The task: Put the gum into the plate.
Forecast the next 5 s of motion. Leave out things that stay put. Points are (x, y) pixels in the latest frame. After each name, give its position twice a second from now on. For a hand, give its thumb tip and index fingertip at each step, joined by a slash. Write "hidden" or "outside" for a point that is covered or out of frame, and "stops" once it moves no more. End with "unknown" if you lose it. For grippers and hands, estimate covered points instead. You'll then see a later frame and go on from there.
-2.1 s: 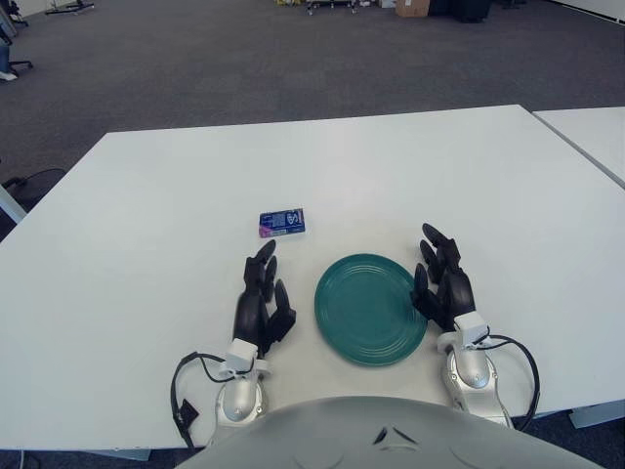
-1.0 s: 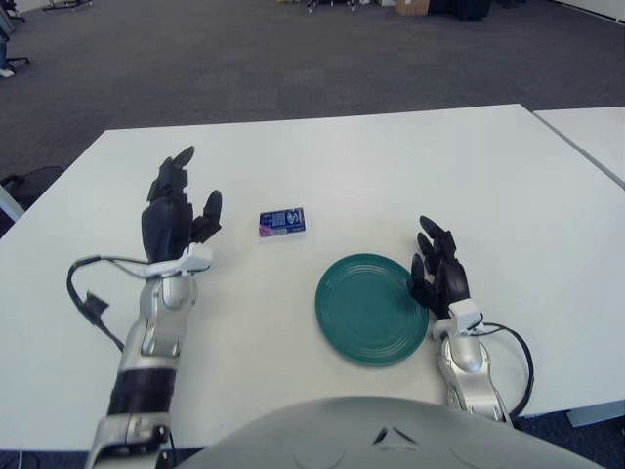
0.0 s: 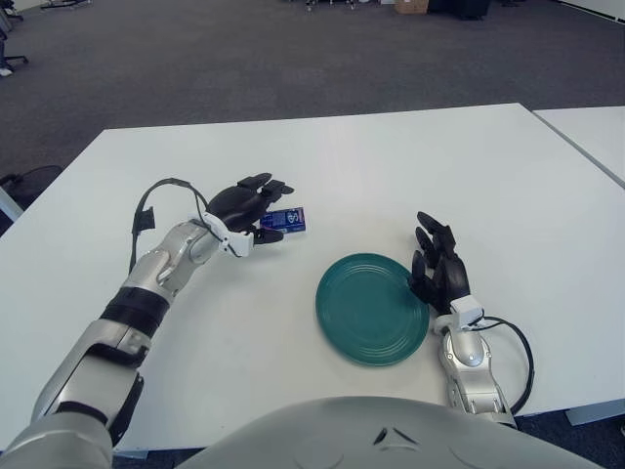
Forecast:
blue gum pack: (282, 223) (285, 220) (285, 207) (282, 201) (281, 201) (280, 202) (283, 204) (292, 208) (300, 205) (320, 197) (337, 229)
hand on the left: (282, 235)/(292, 191) (282, 250)/(295, 205) (281, 241)/(290, 199) (283, 233)/(284, 194) (281, 226)/(282, 193) (278, 218)/(280, 193) (279, 215)/(283, 194) (288, 218)/(293, 199) (296, 213)/(300, 196) (315, 206)/(319, 189) (330, 237)/(338, 221)
hand on the right: (417, 251)/(419, 213) (419, 250)/(421, 213) (420, 249)/(421, 214) (420, 249)/(421, 214) (425, 247)/(423, 213) (431, 245)/(426, 211) (435, 243)/(428, 210) (437, 242)/(429, 210) (438, 241)/(430, 209) stops

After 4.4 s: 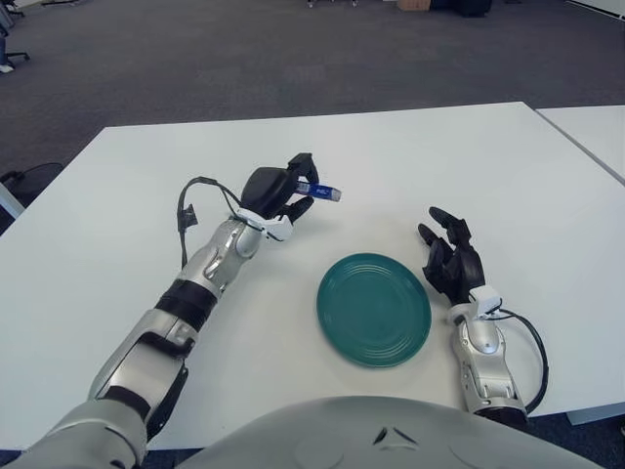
blue gum pack: (316, 191) (334, 223) (352, 255) (364, 286) (363, 306) (365, 306) (373, 307) (370, 322) stops
hand on the left: (311, 200)/(315, 183) (327, 231)/(334, 214) (342, 261)/(354, 246) (352, 289)/(368, 276) (351, 308)/(369, 295) (351, 305)/(372, 293) (360, 305)/(376, 288) (361, 302)/(379, 280) (356, 302)/(378, 275) (345, 290)/(370, 251) (303, 262)/(305, 215)

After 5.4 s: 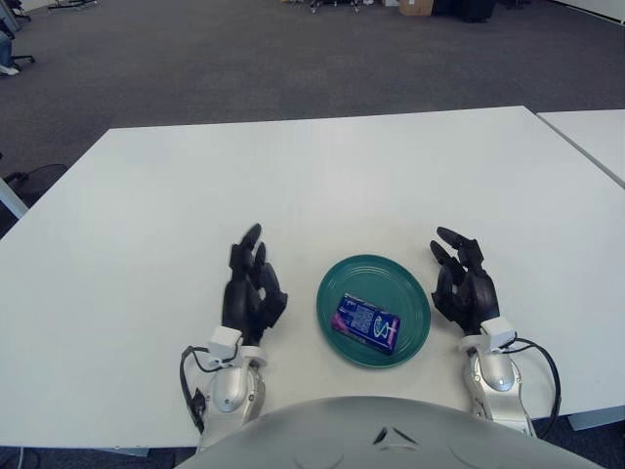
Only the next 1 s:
hand on the left: (268, 264)/(259, 225) (265, 275)/(249, 235) (256, 274)/(242, 238)

